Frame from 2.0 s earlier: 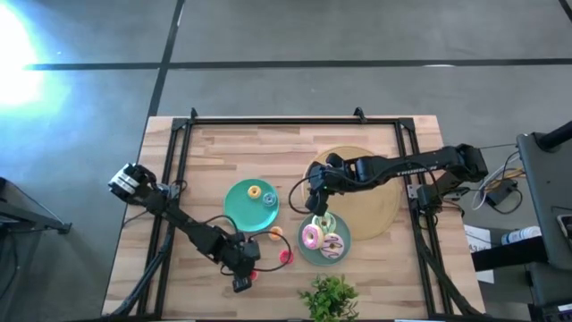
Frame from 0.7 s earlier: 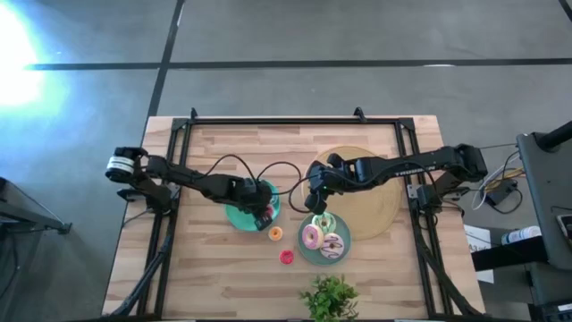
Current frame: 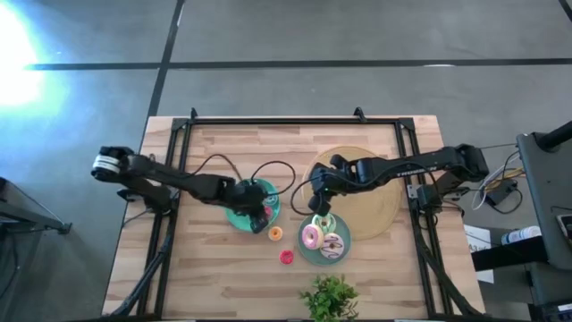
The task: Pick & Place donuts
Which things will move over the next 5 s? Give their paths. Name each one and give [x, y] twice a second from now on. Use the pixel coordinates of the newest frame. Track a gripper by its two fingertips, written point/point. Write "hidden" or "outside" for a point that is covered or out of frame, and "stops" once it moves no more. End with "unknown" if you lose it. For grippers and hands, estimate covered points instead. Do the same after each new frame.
small white-iced orange donut: [275, 233] [275, 233] hidden hidden hidden [280, 218] [289, 215] [296, 217] [297, 213] [288, 208] [275, 197]
robot's left gripper: [265, 209]/[268, 214] [275, 241]/[275, 249] [279, 236]/[279, 244] [279, 237]/[279, 240] [275, 230]/[275, 230] [278, 217]/[278, 217] [287, 218]/[287, 218] [293, 218]/[293, 218] [295, 209]/[295, 211] [272, 195]/[274, 201] [266, 202]/[268, 210]
robot's right gripper: [314, 188]/[317, 183] [315, 189]/[318, 183] [317, 189]/[320, 184] [318, 190]/[321, 184] [317, 194]/[319, 187] [298, 218]/[296, 211] [298, 220]/[293, 205] [298, 221]/[293, 207] [297, 215]/[296, 212] [296, 204]/[296, 203] [278, 198]/[278, 198]

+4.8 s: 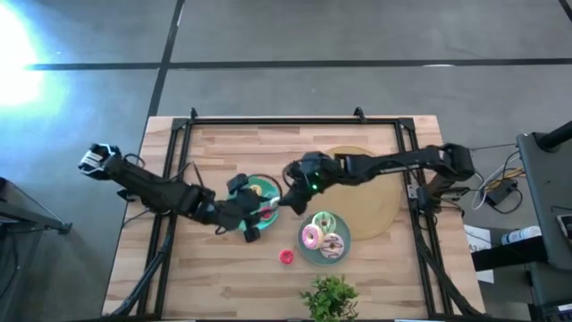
small white-iced orange donut: [275, 202] [274, 190] [272, 187] [270, 185] [267, 180] [265, 179] [259, 182] [252, 184] [248, 186] hidden hidden
robot's left gripper: [269, 199]/[271, 207] [264, 196]/[265, 204] [266, 185]/[269, 192] [267, 185]/[270, 192] [266, 181]/[269, 188] [264, 176]/[268, 182] [266, 179]/[267, 181] [266, 182]/[266, 182] [244, 203]/[244, 203] [242, 196]/[242, 196] [241, 206]/[242, 211]
robot's right gripper: [279, 204]/[280, 203] [277, 191]/[278, 191] [274, 187]/[275, 188] [273, 184]/[273, 184] [269, 179]/[270, 179] [268, 181]/[268, 181] [269, 180]/[269, 181] [267, 175]/[271, 177] [272, 170]/[278, 171] stops

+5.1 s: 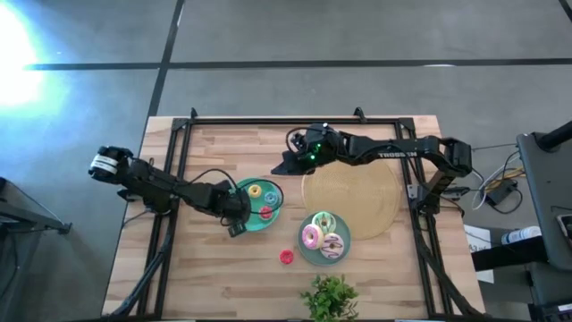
small hot pink donut: [286, 257] [286, 257] [286, 257] [286, 257] [286, 257] [287, 258] [288, 260] [280, 252] [256, 227] [251, 223] [252, 224]
robot's left gripper: [240, 207]/[242, 213] [242, 207]/[244, 214] [251, 218]/[253, 223] [235, 207]/[238, 213] [222, 201]/[224, 206] [217, 197]/[218, 203] stops
robot's right gripper: [272, 172]/[278, 173] [304, 198]/[308, 189] [307, 233]/[304, 222] [289, 248]/[286, 237] [284, 257]/[282, 245] [286, 255]/[284, 244] [288, 260]/[288, 257] [277, 245]/[277, 245] [253, 219]/[253, 219] [251, 221]/[252, 219] [247, 221]/[249, 211]

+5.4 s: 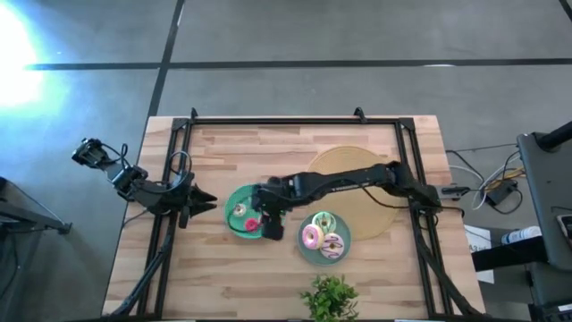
robot's left gripper: [218, 202]/[218, 207] [218, 196]/[219, 201] [221, 185]/[222, 190] [231, 191]/[229, 196] [235, 185]/[234, 190] [235, 184]/[235, 189] [233, 184]/[232, 188] [225, 183]/[225, 190] [226, 188]/[225, 195] stops
robot's right gripper: [262, 218]/[264, 209] [298, 200]/[301, 192] [342, 162]/[347, 156] [352, 178]/[353, 172] [359, 184]/[359, 179] [357, 188]/[357, 183] stops

